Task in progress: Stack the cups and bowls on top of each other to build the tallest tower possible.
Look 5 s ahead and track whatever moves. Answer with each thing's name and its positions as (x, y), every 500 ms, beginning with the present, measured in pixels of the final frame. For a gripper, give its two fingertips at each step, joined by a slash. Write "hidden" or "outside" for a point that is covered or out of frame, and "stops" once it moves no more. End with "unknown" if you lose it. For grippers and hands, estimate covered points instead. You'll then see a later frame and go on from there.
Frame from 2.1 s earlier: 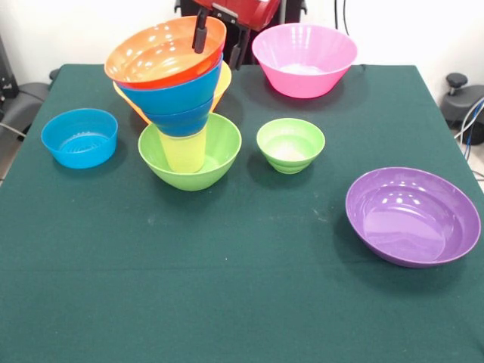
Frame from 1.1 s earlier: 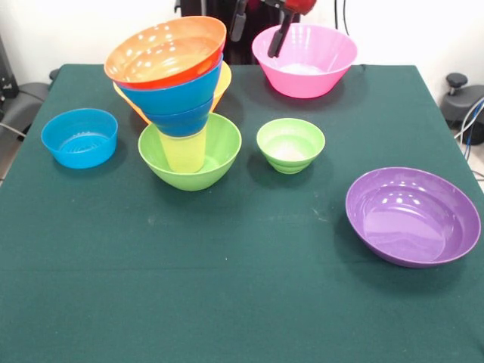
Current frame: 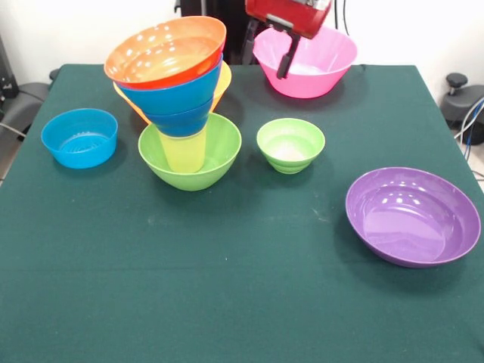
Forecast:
large pink bowl: (304, 60) (304, 60) (304, 60) (304, 60) (304, 60) (304, 60) (304, 60) (304, 60) (302, 58) (297, 54) (303, 33)
gripper: (276, 74)/(249, 62) (299, 79)/(274, 69) (306, 77)/(283, 66) (316, 86)/(295, 76) (326, 86)/(306, 76) (332, 80)/(312, 70) (331, 87)/(313, 76) (329, 93)/(312, 82) (329, 91)/(318, 83) (327, 73)/(327, 73) (342, 49)/(342, 49)

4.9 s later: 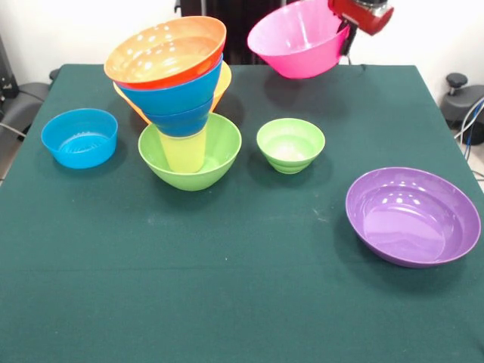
large pink bowl: (299, 39) (311, 17) (314, 4) (315, 0) hidden hidden (191, 0) (180, 5) (171, 26) (175, 33) (176, 37)
shallow red-orange bowl: (166, 54) (166, 54) (166, 54) (166, 54) (166, 54) (166, 54) (166, 54) (166, 54) (169, 55) (173, 56) (175, 57)
gripper: (342, 50)/(342, 50) (355, 29)/(355, 29) (364, 5)/(364, 5) outside outside outside outside (210, 7)/(210, 7) (211, 30)/(211, 30) (214, 39)/(214, 39) (212, 43)/(212, 43)

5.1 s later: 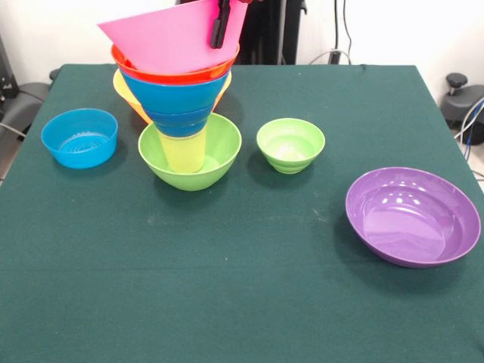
large pink bowl: (175, 37) (169, 37) (169, 36) (168, 30) (172, 26) (168, 24) (154, 22) (149, 22) (152, 24) (156, 25) (161, 30)
gripper: (211, 43)/(211, 43) (205, 43)/(205, 43) (205, 42)/(205, 42) (206, 42)/(206, 42) (220, 34)/(220, 34) (220, 34)/(220, 34) (204, 35)/(204, 35) (199, 36)/(199, 36) (203, 38)/(203, 38) (211, 40)/(211, 40) (211, 42)/(211, 42)

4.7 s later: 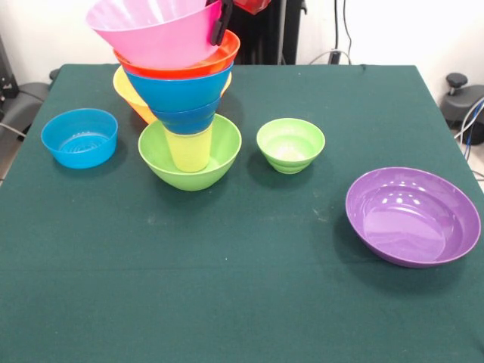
large pink bowl: (157, 25) (164, 33) (167, 37) (166, 37) (166, 37) (166, 38) (167, 38) (169, 39) (174, 40) (172, 44) (169, 45)
shallow red-orange bowl: (177, 53) (173, 52) (170, 53) (169, 54) (169, 54) (169, 54) (170, 55) (172, 56) (177, 58) (175, 62) (172, 63)
large blue bowl: (178, 82) (178, 80) (177, 80) (175, 80) (175, 80) (175, 81) (176, 81) (178, 82) (181, 86) (180, 90) (178, 92)
gripper: (211, 40)/(211, 40) (221, 49)/(201, 37) (224, 52)/(197, 36) (224, 52)/(198, 36) (224, 54)/(197, 38) (225, 54)/(198, 38) (225, 52)/(198, 36) (230, 56)/(202, 41) (237, 70)/(209, 56) (248, 75)/(219, 62) (247, 74)/(219, 60)

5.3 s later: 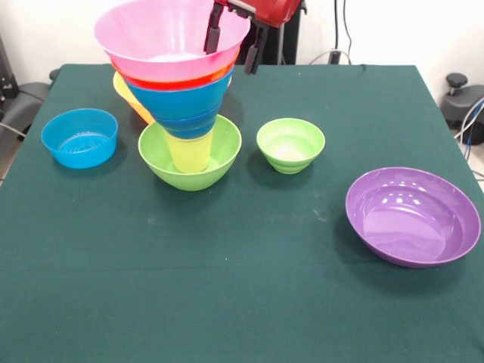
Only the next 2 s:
large pink bowl: (172, 43) (169, 36) (160, 32) (174, 31) (174, 31)
shallow red-orange bowl: (175, 62) (171, 54) (160, 44) (171, 44) (171, 44)
large blue bowl: (180, 91) (177, 81) (161, 51) (169, 54) (169, 54)
small dark blue bowl: (187, 119) (185, 110) (162, 66) stops
deep orange bowl: (172, 90) (172, 90) (166, 82) (174, 82) (174, 82)
gripper: (246, 70)/(217, 56) (240, 61)/(210, 47) (236, 57)/(206, 42) stops

